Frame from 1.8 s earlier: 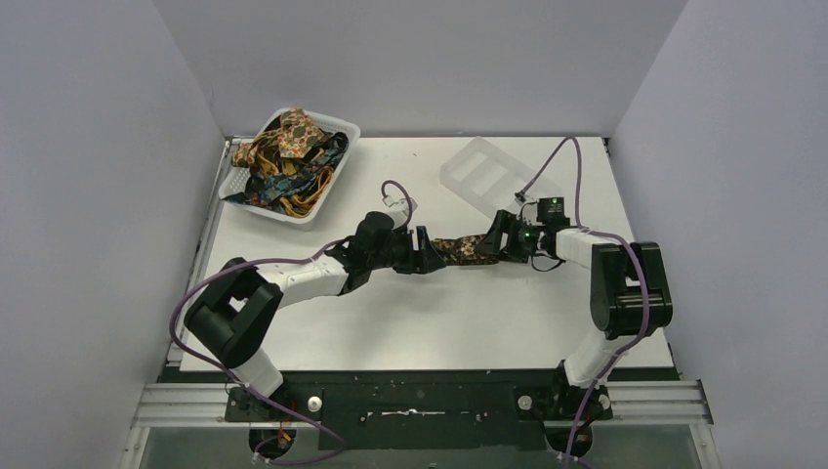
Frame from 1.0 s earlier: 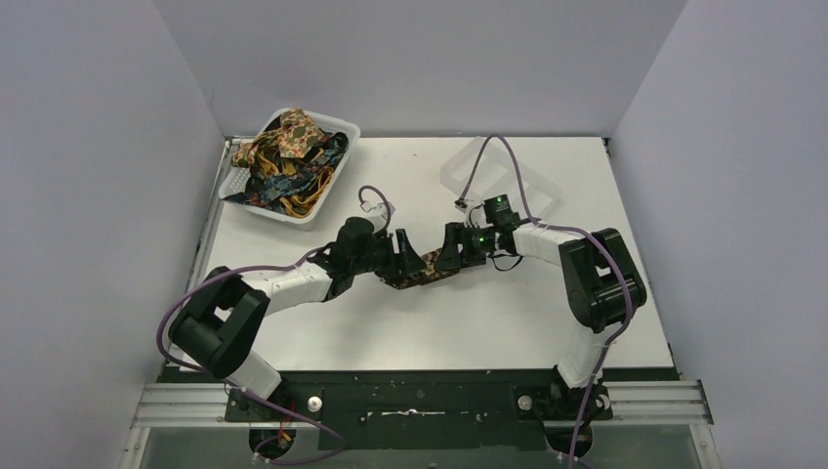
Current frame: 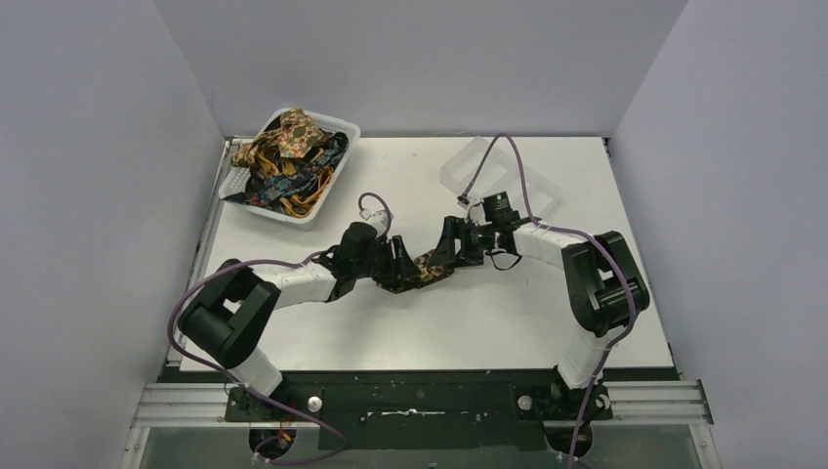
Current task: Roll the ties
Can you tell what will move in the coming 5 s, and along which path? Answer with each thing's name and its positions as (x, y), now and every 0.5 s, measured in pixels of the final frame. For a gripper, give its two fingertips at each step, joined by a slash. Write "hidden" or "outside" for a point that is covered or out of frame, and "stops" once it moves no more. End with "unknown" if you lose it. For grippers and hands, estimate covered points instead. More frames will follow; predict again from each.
brown floral patterned tie: (422, 272) (428, 270) (430, 268) (430, 267) (430, 266) (428, 264) (428, 260) (442, 254) (474, 248) (470, 252) (464, 248)
robot's left gripper: (406, 272)/(419, 271) (409, 270)/(419, 269) (411, 266)/(420, 266) (412, 265)/(419, 264) (411, 266)/(418, 265) (411, 264)/(418, 263) (409, 262)/(425, 261) (398, 253)/(425, 251) (379, 258)/(407, 256) (367, 252)/(395, 249) (352, 260)/(381, 255)
robot's right gripper: (430, 262)/(448, 265) (434, 275)/(451, 279) (436, 269)/(455, 271) (433, 266)/(451, 270) (437, 268)/(448, 271) (437, 263)/(446, 266) (437, 256)/(443, 257) (456, 250)/(463, 250) (488, 239)/(496, 238) (465, 250)/(471, 246) (429, 256)/(457, 244)

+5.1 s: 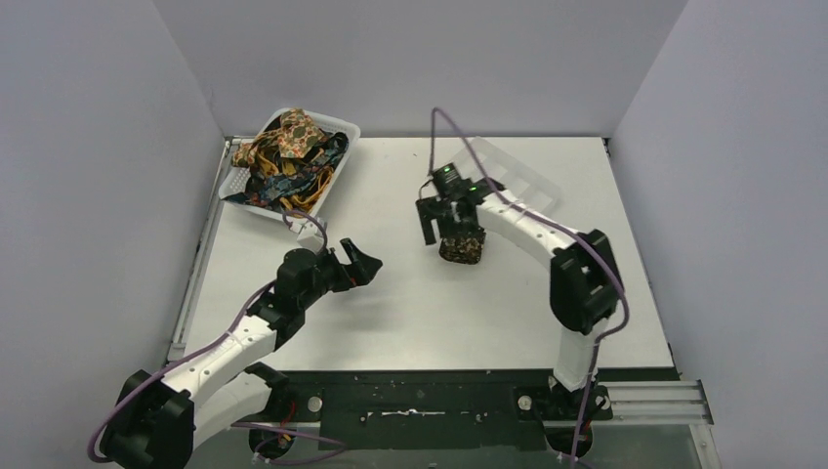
brown floral patterned tie: (462, 246) (461, 245) (461, 245) (457, 251) (449, 257) (443, 258) (439, 257) (437, 259) (431, 262) (426, 266) (423, 264)
robot's left gripper: (352, 266)/(380, 261) (397, 254)/(422, 248) (423, 258)/(442, 249) (440, 257)/(451, 250) (426, 261)/(435, 254) (422, 261)/(433, 254) (425, 264)/(432, 260) (427, 263)/(432, 261) (423, 268)/(426, 267) (419, 270)/(421, 269) (415, 269)/(424, 264)
robot's right gripper: (431, 241)/(463, 234) (463, 233)/(491, 241) (463, 231)/(486, 241) (459, 243)/(473, 249) (446, 258)/(465, 266) (446, 253)/(468, 263) (436, 248)/(455, 256) (429, 255)/(444, 258) (427, 261)/(437, 264) (424, 266)/(428, 267) (421, 263)/(424, 264)

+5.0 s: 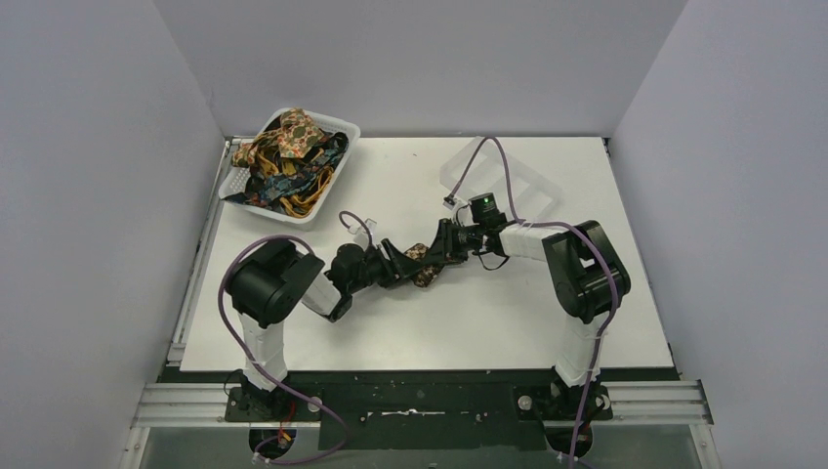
brown floral patterned tie: (423, 264) (420, 267) (417, 269) (418, 268) (417, 266) (418, 267) (435, 244) (479, 192) (516, 201) (526, 201) (528, 205)
robot's left gripper: (416, 269)/(424, 264) (408, 272)/(417, 268) (404, 282)/(405, 281) (411, 276)/(412, 275) (415, 275)/(415, 274) (414, 276)/(416, 274) (404, 282)/(408, 280) (376, 258)/(393, 255) (338, 263)/(365, 257) (335, 269)/(363, 262) (335, 271)/(362, 263)
robot's right gripper: (422, 263)/(425, 264) (421, 266)/(424, 267) (419, 267)/(426, 269) (416, 269)/(426, 273) (414, 268)/(420, 271) (416, 269)/(421, 270) (426, 258)/(432, 259) (477, 193)/(486, 194) (522, 192)/(530, 195) (529, 193)/(536, 197) (529, 201)/(536, 206)

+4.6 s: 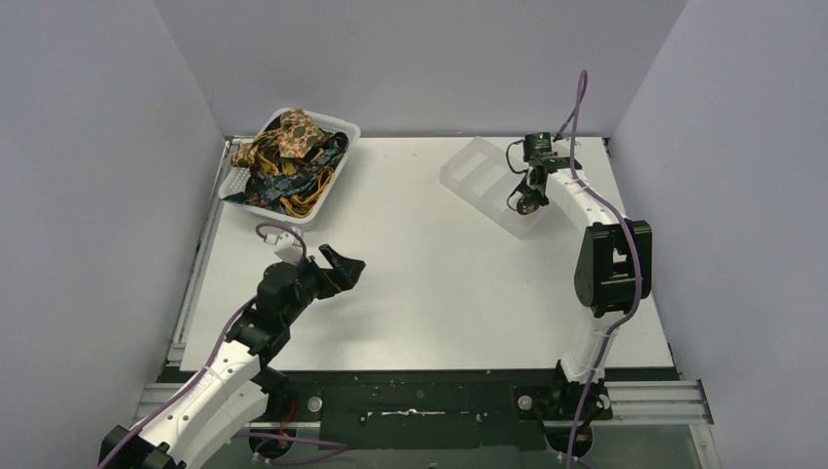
robot's right gripper: (530, 194)/(537, 199) (530, 202)/(537, 207) (530, 208)/(537, 213) (525, 204)/(542, 214) (521, 199)/(545, 211) (521, 189)/(547, 202) (525, 167)/(536, 174) (522, 175)/(533, 183) (519, 181)/(531, 189) (517, 174)/(533, 183) (513, 177)/(531, 185)

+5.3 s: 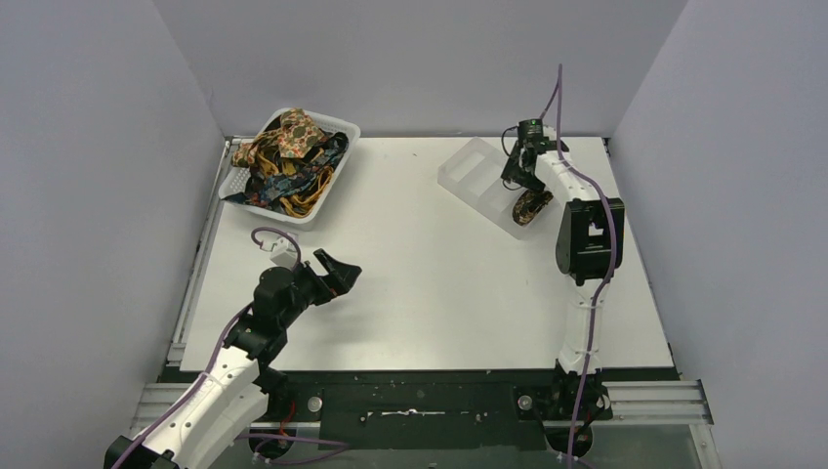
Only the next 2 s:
robot's left gripper: (333, 277)/(359, 267) (333, 277)/(359, 267) (332, 276)/(359, 267) (305, 239)/(340, 227) (266, 236)/(308, 221)
robot's right gripper: (510, 183)/(529, 190) (505, 191)/(525, 198) (504, 176)/(529, 184) (493, 184)/(527, 192) (449, 236)/(487, 223)

